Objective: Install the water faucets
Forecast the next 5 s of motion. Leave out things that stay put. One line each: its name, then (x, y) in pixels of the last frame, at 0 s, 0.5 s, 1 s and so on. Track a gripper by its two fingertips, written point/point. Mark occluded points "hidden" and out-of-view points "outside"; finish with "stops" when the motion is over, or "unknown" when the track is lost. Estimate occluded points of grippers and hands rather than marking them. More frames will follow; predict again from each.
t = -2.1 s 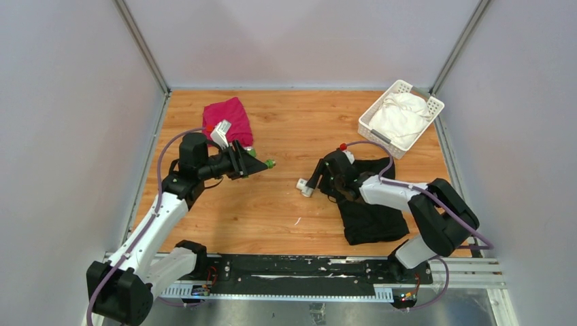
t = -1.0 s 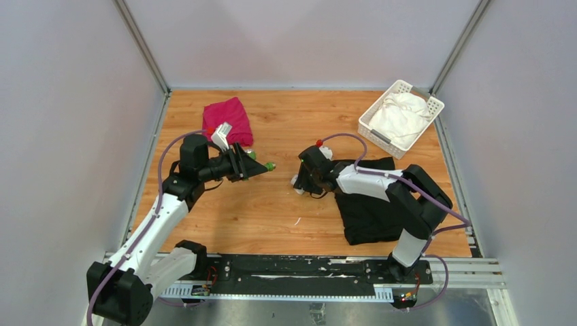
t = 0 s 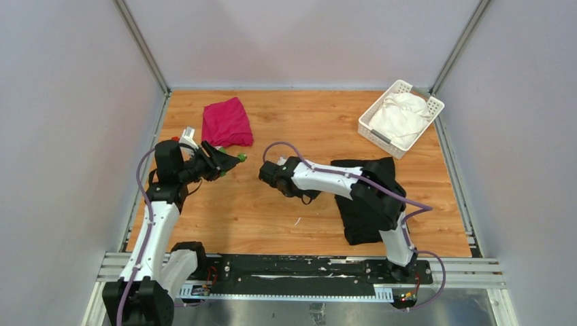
robot's left gripper: (235, 164)/(239, 159) (234, 169)/(238, 163) (234, 170)/(239, 165) (234, 170)/(239, 165) (234, 173)/(240, 169) stops
robot's right gripper: (323, 186)/(328, 176) (322, 193)/(324, 182) (316, 196)/(319, 186) (305, 199)/(314, 180) (308, 195)/(321, 176) (307, 202)/(317, 184) (308, 198)/(313, 188) (306, 196)/(313, 186) (301, 195)/(315, 180) stops

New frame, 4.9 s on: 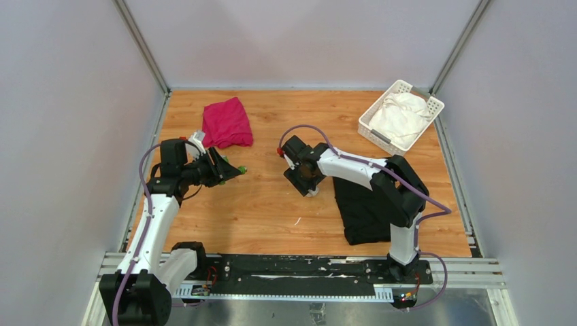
green faucet with chrome knob: (228, 167) (229, 167) (239, 167) (245, 162) (250, 157) (253, 165) (257, 168) (259, 167) stops
white pipe elbow fitting: (311, 189) (312, 189) (316, 184) (315, 174) (314, 164) (315, 171) (299, 171) (296, 169) stops
robot's left gripper: (234, 175)/(240, 171) (234, 175)/(240, 171) (245, 175)/(251, 172) (262, 165)/(264, 165) (262, 164)/(261, 171) (265, 163)/(265, 175) (270, 167)/(270, 179) (270, 165)/(271, 177) (270, 164)/(271, 176) stops
robot's right gripper: (305, 193)/(316, 183) (308, 192)/(315, 186) (309, 187)/(317, 181) (314, 160)/(320, 154) (309, 169)/(310, 160) (309, 178)/(309, 166) (293, 177)/(294, 166) (290, 174)/(291, 162) (287, 177)/(287, 165) stops

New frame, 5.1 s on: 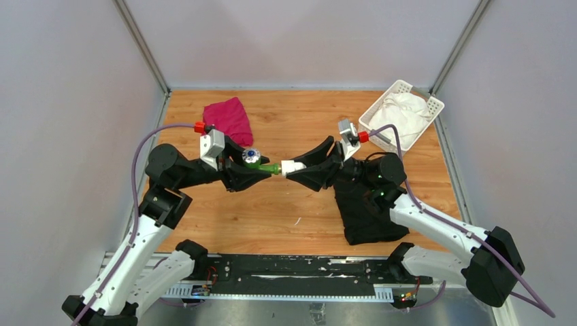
green faucet with chrome knob: (258, 163) (257, 162) (255, 159) (255, 161) (259, 168) (263, 175) (265, 178) (265, 179) (265, 179) (261, 182) (262, 187)
white pipe elbow fitting: (292, 167) (291, 166) (289, 162) (289, 163) (291, 172) (293, 179) stops
robot's left gripper: (270, 161)/(272, 172) (270, 160)/(272, 172) (269, 157)/(272, 169) (266, 154)/(270, 165) (266, 157)/(270, 169) (273, 169)/(276, 182) (274, 172)/(276, 185) (275, 172)/(277, 185) (275, 172)/(276, 185) stops
robot's right gripper: (286, 174)/(286, 163) (285, 172)/(285, 162) (283, 168)/(283, 158) (279, 163)/(279, 156) (280, 166)/(278, 163) (286, 181)/(284, 181) (288, 182)/(285, 185) (289, 182)/(286, 186) (289, 182)/(286, 186) (283, 177)/(280, 183) (284, 179)/(281, 183)

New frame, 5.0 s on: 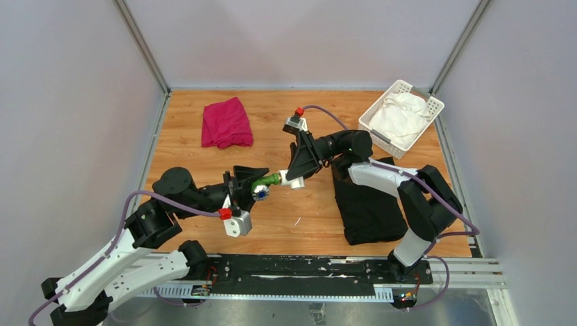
green faucet with chrome knob: (262, 187) (263, 188) (265, 189) (274, 193) (280, 195) (278, 196) (279, 199) (280, 199) (280, 199) (277, 201) (273, 200)
white pipe elbow fitting: (292, 179) (292, 179) (293, 180) (301, 185) (306, 188) (304, 187) (304, 187) (304, 187) (302, 186) (299, 186) (296, 186)
robot's left gripper: (271, 170)/(273, 183) (272, 171)/(273, 183) (273, 174)/(274, 185) (282, 189)/(283, 200) (287, 189)/(289, 200) (282, 183)/(282, 194) (282, 183)/(280, 191) (280, 177)/(277, 183) (278, 178)/(276, 183) (276, 181)/(274, 186) (270, 179)/(270, 186)
robot's right gripper: (284, 179)/(281, 183) (284, 179)/(281, 183) (285, 179)/(282, 184) (286, 188)/(286, 194) (286, 188)/(286, 195) (282, 184)/(281, 191) (283, 188)/(283, 195) (283, 187)/(283, 194) (282, 184)/(282, 194) (280, 177)/(280, 195) (277, 174)/(275, 193)

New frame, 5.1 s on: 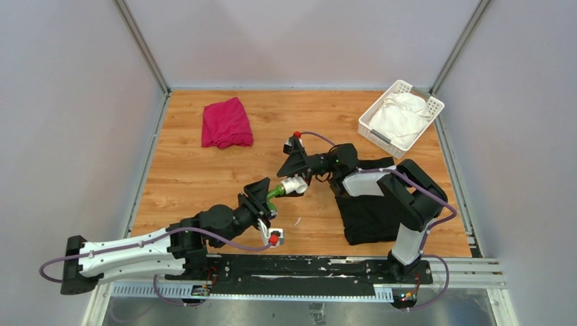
green faucet with chrome knob: (272, 200) (267, 200) (255, 193) (239, 182) (239, 181) (240, 184) (248, 189) (252, 189) (253, 188) (258, 188) (265, 192)
white pipe elbow fitting: (295, 186) (291, 188) (280, 184) (268, 170) (268, 170) (272, 176) (278, 181) (281, 181) (282, 178) (285, 179) (286, 184)
robot's left gripper: (269, 179)/(269, 185) (264, 178)/(265, 184) (254, 170)/(258, 178) (234, 160)/(241, 170) (236, 166)/(243, 176) (247, 177)/(253, 187) (253, 182)/(259, 192) (256, 182)/(262, 193) (256, 180)/(262, 191) (260, 174)/(265, 186) (267, 177)/(268, 187)
robot's right gripper: (276, 175)/(274, 194) (291, 169)/(287, 188) (299, 171)/(296, 191) (309, 160)/(305, 167) (310, 186)/(319, 162) (301, 184)/(304, 152) (288, 190)/(284, 158) (281, 196)/(274, 168) (277, 190)/(273, 177) (283, 190)/(279, 182) (287, 190)/(285, 193)

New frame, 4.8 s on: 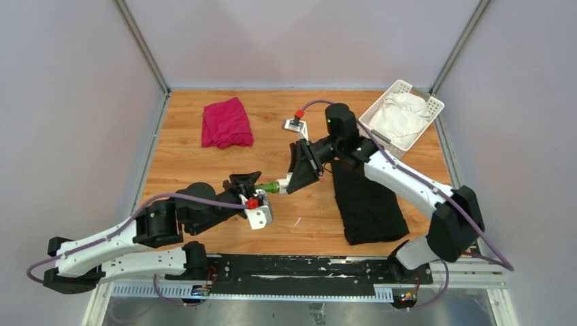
green faucet with chrome knob: (262, 190) (268, 195) (275, 198) (277, 197) (269, 192) (258, 177) (259, 160) (266, 157) stops
white pipe elbow fitting: (286, 184) (287, 184) (286, 183) (285, 178) (281, 174) (274, 168) (278, 166) (291, 171) (296, 169) (296, 172) (293, 175)
robot's left gripper: (264, 174)/(267, 185) (268, 180)/(266, 187) (266, 177)/(262, 182) (271, 179)/(269, 183) (265, 178)/(265, 183) (254, 170)/(259, 177) (259, 166)/(264, 170) (274, 170)/(276, 173) (277, 167)/(279, 167) (278, 169)/(279, 168) (275, 171)/(276, 169)
robot's right gripper: (285, 191)/(282, 189) (284, 185)/(284, 190) (281, 182)/(281, 188) (276, 177)/(276, 193) (291, 173)/(291, 192) (304, 144)/(311, 146) (323, 174)/(337, 163) (310, 187)/(318, 165) (306, 191)/(321, 162) (296, 195)/(306, 170) (297, 184)/(303, 168)

